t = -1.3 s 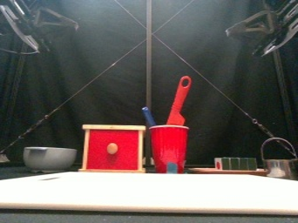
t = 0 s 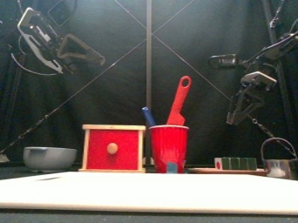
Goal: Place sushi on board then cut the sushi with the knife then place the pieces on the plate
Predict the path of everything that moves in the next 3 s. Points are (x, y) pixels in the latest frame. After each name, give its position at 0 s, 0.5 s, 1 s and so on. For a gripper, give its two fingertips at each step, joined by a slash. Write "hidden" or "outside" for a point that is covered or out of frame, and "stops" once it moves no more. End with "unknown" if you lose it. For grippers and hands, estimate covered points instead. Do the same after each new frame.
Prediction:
green toy sushi roll: (236, 164) (236, 164) (236, 164) (236, 164) (233, 135) (231, 117) (229, 107)
robot's left gripper: (104, 61)/(104, 61) (103, 63)/(103, 63) (100, 68)/(100, 68) (100, 69)/(99, 69) (99, 70)/(99, 70) (98, 73)/(98, 73) (97, 72)/(97, 72)
robot's right gripper: (232, 119)/(227, 119) (232, 141)/(227, 139) (234, 157)/(227, 154) (234, 165)/(228, 163) (225, 131)/(228, 135) (227, 107)/(237, 118) (207, 95)/(228, 109)

